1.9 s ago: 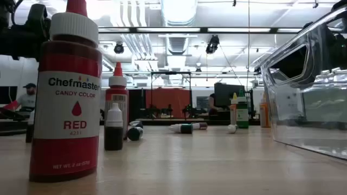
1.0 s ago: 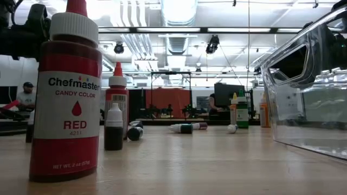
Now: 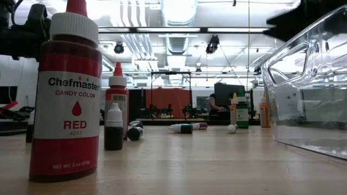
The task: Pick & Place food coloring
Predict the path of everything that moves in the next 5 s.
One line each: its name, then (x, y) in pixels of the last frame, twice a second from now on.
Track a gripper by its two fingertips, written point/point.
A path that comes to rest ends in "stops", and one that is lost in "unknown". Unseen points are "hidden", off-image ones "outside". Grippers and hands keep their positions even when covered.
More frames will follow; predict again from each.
right gripper: (266, 22)/(263, 33) outside outside outside outside (220, 41)/(235, 45) (217, 63)/(235, 65) (216, 84)/(234, 86) (215, 106)/(234, 106) (217, 112)/(238, 114) (218, 117)/(239, 120)

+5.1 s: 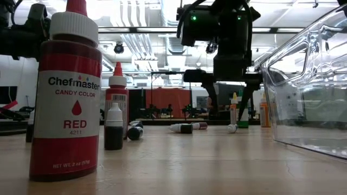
right gripper: (217, 118)/(239, 121) (220, 124)/(241, 127) (222, 129)/(245, 131) (224, 129)/(238, 131) (222, 125)/(229, 126) (219, 114)/(223, 115) (215, 100)/(218, 102) (213, 97)/(217, 97) (213, 109)/(222, 107) (214, 119)/(227, 115) (218, 126)/(230, 122)

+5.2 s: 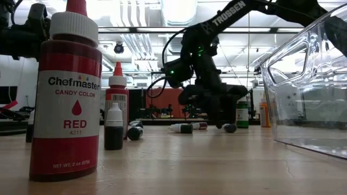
small dark bottle with white cap: (229, 128) (229, 128) (229, 128) (228, 128) (226, 122) (239, 105) (264, 82) (289, 59) hidden hidden hidden
right gripper: (219, 129)/(232, 125) (217, 132)/(232, 128) (219, 132)/(231, 128) (220, 132)/(229, 129) (217, 125)/(227, 123) (231, 108)/(241, 106) (259, 85)/(268, 84) (286, 63)/(294, 61) outside outside outside

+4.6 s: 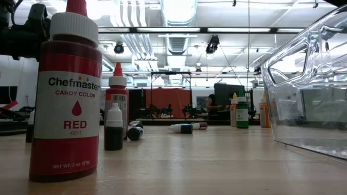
small dark bottle with white cap: hidden hidden (343, 46) (328, 62) (313, 77) (320, 99) (328, 109) (338, 108) (343, 110) hidden hidden
right gripper: outside outside (335, 46)/(346, 43) (321, 62)/(333, 60) (307, 79)/(320, 77) (313, 98)/(329, 97) (317, 106)/(338, 105) (326, 103)/(345, 103) (333, 106)/(346, 106) outside outside

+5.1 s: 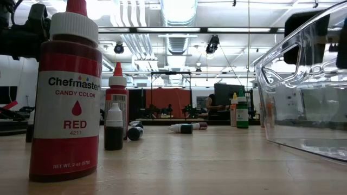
right gripper: outside outside outside outside outside outside outside outside (222, 53)/(218, 71) (198, 63)/(201, 75) (181, 65)/(188, 73)

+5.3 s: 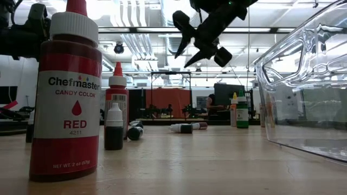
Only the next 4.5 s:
right gripper: (175, 58)/(184, 68) (174, 97)/(181, 101) (189, 116)/(196, 119) (187, 122)/(196, 125) (191, 124)/(199, 126) (192, 125)/(200, 128) (191, 126)/(198, 129) (190, 127)/(196, 130) (192, 127)/(197, 130) (195, 128)/(200, 130)

